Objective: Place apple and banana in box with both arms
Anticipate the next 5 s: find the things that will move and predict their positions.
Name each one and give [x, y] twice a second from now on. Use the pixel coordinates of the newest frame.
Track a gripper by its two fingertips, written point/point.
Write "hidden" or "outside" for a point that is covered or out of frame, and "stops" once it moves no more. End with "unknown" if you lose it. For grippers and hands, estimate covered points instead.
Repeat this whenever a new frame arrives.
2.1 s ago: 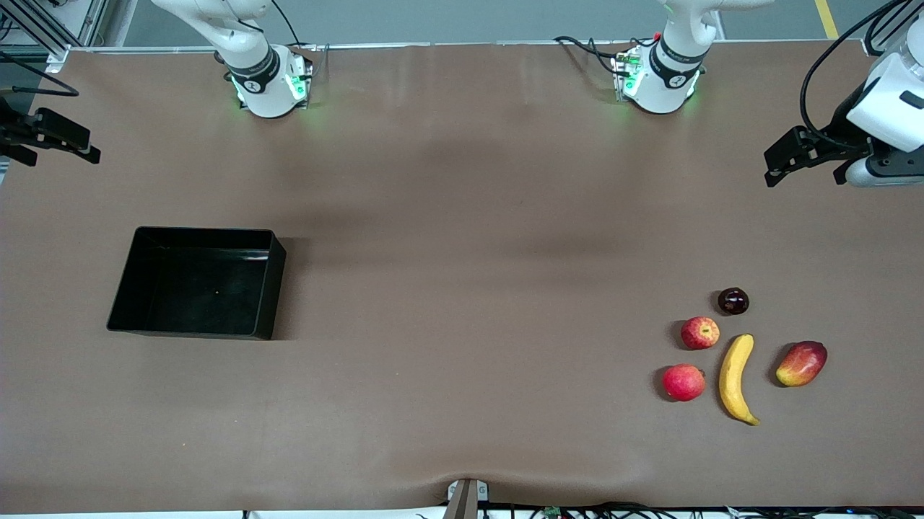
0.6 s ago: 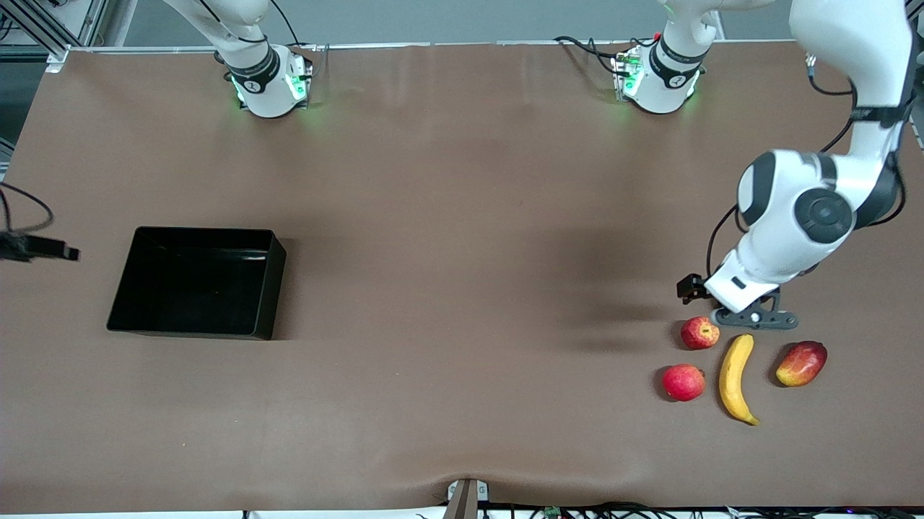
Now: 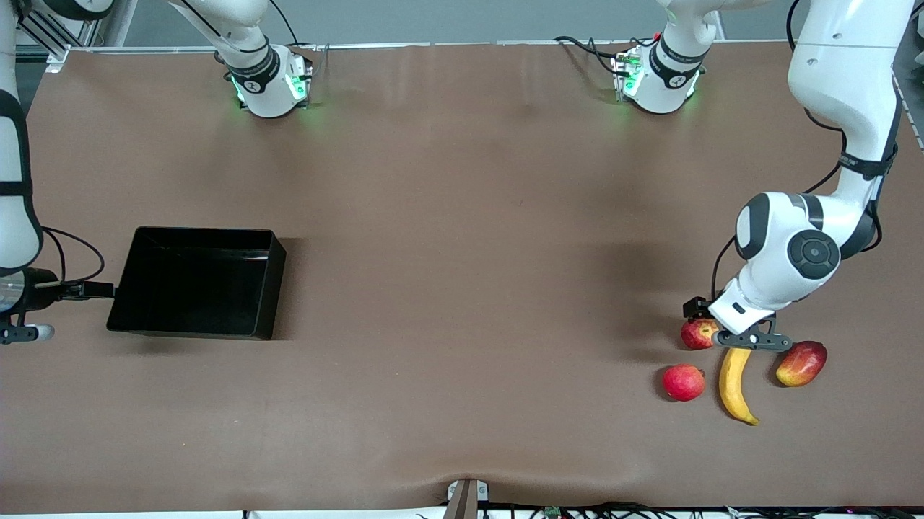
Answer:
black box: [198, 283] [198, 283] [260, 276] [322, 269] [384, 263] [465, 265] [492, 264] stops
red-yellow apple: [700, 333] [700, 333] [700, 331] [699, 328] [699, 326] [688, 302] hidden hidden hidden hidden hidden
robot's left gripper: [691, 320]/[733, 324] [687, 335]/[728, 338] [685, 338]/[720, 340] [689, 339]/[717, 340] [685, 331]/[714, 333] [681, 308]/[712, 311] [629, 285]/[661, 287] [552, 265]/[583, 267] [513, 257]/[540, 257] [507, 247]/[533, 247] [504, 253]/[544, 252]
robot's right gripper: [81, 295]/[118, 293] [115, 287]/[131, 287] [131, 282]/[133, 282] [178, 276]/[180, 276] [306, 271]/[308, 271] [403, 269]/[406, 269] [415, 268]/[426, 268] [313, 282]/[358, 286] [202, 275]/[249, 287] [71, 250]/[126, 259] [18, 202]/[78, 210]

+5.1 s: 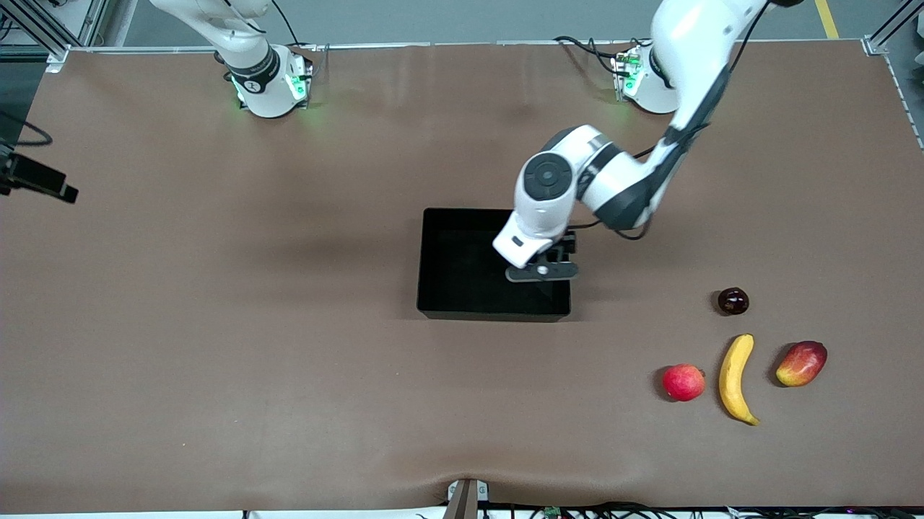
yellow banana: [736, 379] [736, 379] [736, 379] [736, 379] [736, 379] [738, 380] [739, 383] [692, 364] [583, 316] [516, 280] [476, 251]
robot's left gripper: [514, 257]/[555, 255] [611, 296]/[658, 296] [690, 331]/[735, 330] [702, 362]/[744, 360] [713, 368]/[754, 373] [723, 376]/[745, 381] [728, 380]/[744, 385] [678, 351]/[696, 359] [568, 313]/[584, 317] [485, 274]/[501, 277] [456, 249]/[471, 251]
robot's right gripper: [13, 190]/[73, 197] outside/[56, 166] [21, 174]/[82, 169] stops

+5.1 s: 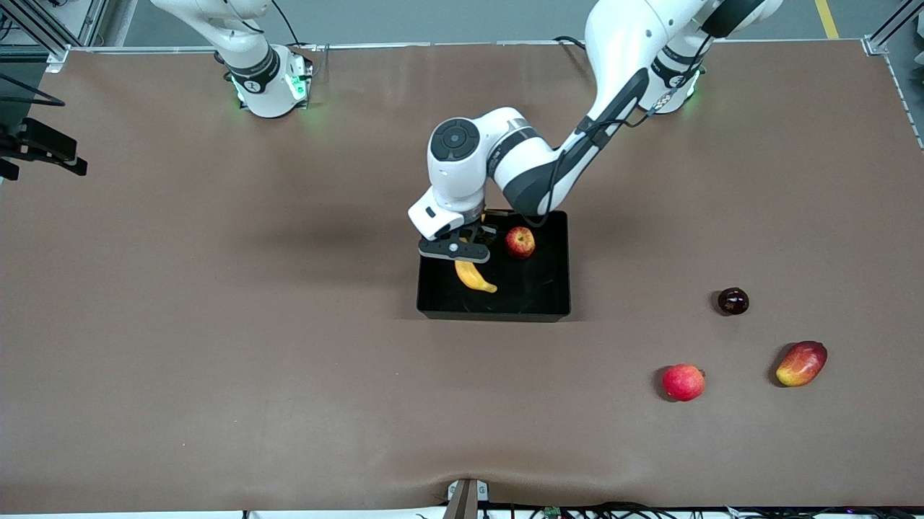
yellow banana: [472, 248] [463, 261] [469, 262] stops
robot's left gripper: [454, 248]/[469, 250] [447, 260]/[461, 262] [452, 262]/[466, 263] [455, 263]/[469, 264] [443, 267]/[481, 270] [500, 276]/[547, 271] [602, 278]/[654, 264] [687, 252]/[746, 242] [742, 231]/[806, 228] [758, 203]/[822, 202] [757, 181]/[822, 180]

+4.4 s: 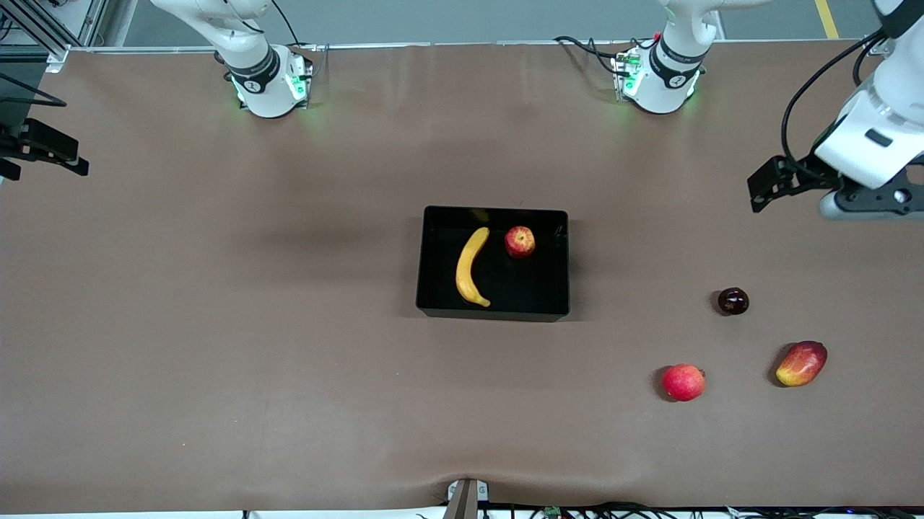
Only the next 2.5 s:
robot's left gripper: [754, 209]/[819, 208] [758, 182]/[823, 181] stops

